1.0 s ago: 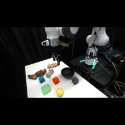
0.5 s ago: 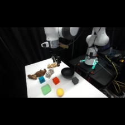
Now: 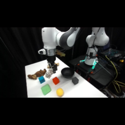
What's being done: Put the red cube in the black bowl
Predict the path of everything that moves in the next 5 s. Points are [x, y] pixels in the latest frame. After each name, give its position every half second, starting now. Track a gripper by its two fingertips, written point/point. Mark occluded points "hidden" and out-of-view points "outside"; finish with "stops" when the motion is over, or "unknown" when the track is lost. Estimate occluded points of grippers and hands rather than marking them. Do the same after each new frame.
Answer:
red cube: [56, 81] [56, 81] [56, 81] [56, 81] [56, 80] [56, 80] [56, 73] [59, 67] [65, 65] [66, 67] [67, 69]
gripper: [51, 68]/[54, 73] [51, 71]/[55, 76] [53, 74]/[57, 79] [55, 77]/[58, 82] [54, 79]/[57, 83] [55, 80]/[56, 83] [54, 73]/[56, 76] [57, 66]/[58, 68] [64, 65]/[65, 67] [65, 66]/[66, 68] [65, 68]/[67, 71]

